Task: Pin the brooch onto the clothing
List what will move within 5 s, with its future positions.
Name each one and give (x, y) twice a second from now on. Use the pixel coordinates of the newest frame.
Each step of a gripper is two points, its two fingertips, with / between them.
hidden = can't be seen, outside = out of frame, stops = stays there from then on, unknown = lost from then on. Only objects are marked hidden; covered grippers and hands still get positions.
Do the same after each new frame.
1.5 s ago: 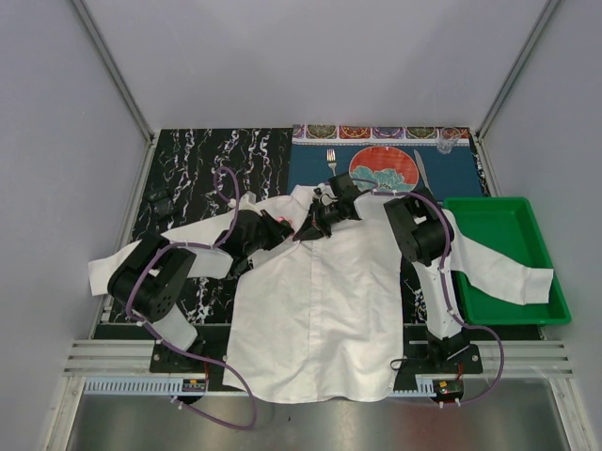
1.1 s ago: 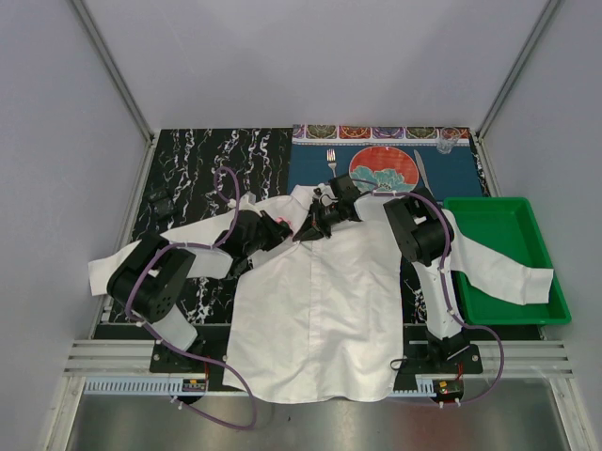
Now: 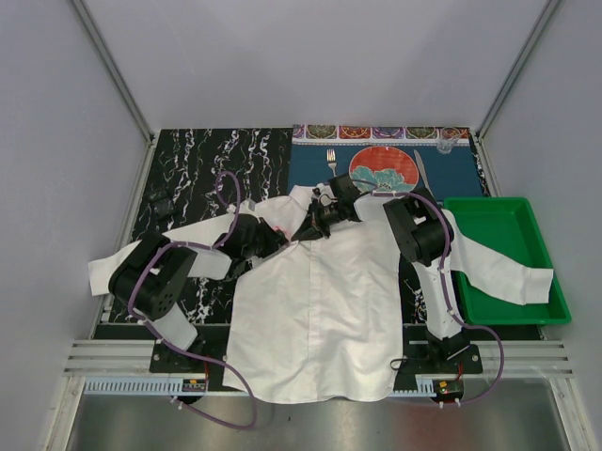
pink flower brooch: (279, 236) (267, 235) (267, 227) (274, 225) (277, 226) (277, 227) (277, 228) stops
robot's left gripper: (284, 241)/(285, 240) (271, 239)/(273, 238) (271, 232)/(273, 231) (282, 233)/(284, 233) (281, 233)/(283, 233) (281, 233)/(282, 232) (281, 235)/(283, 235) (284, 237)/(286, 236) stops

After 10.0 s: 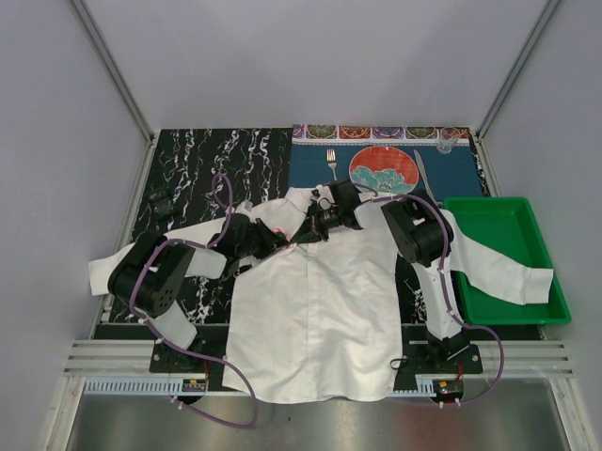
robot's right gripper: (292, 242)/(292, 242) (291, 239)/(291, 239) (289, 234)/(296, 241) (298, 229)/(302, 233) (294, 246)/(300, 250) (293, 250)/(298, 253) (294, 252)/(296, 253) (292, 253)/(294, 255) (291, 253)/(293, 254) (292, 255)/(295, 257) (294, 257)/(295, 258)

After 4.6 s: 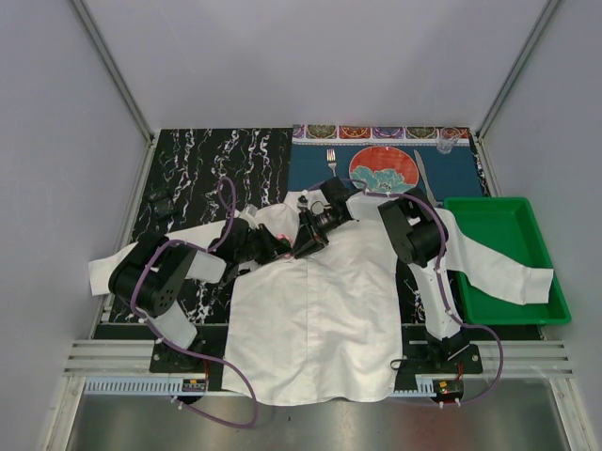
robot's right gripper: (292, 255)/(295, 257) (295, 258)/(295, 258) (296, 258)/(296, 258) (295, 257)/(295, 257) (294, 254)/(294, 254) (293, 253)/(293, 253) (292, 253)/(292, 253) (292, 252)/(292, 252) (289, 244)/(296, 253) (312, 231)/(317, 234) (314, 250)/(318, 241)

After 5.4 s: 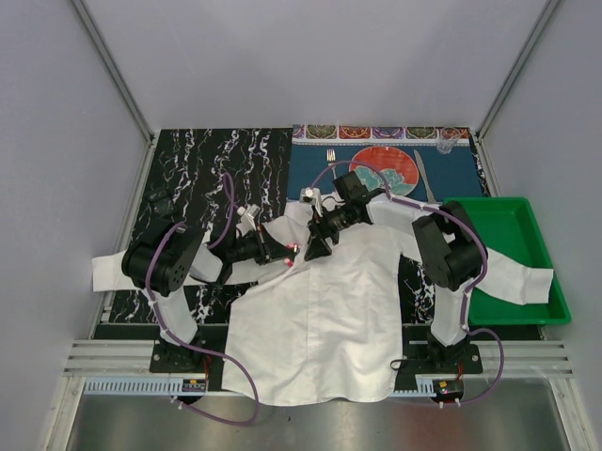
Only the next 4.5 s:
robot's right gripper: (305, 259)/(308, 244) (301, 258)/(304, 245) (299, 257)/(301, 249) (298, 252)/(298, 251) (298, 253)/(299, 250) (303, 248)/(305, 246) (300, 248)/(302, 246) stops

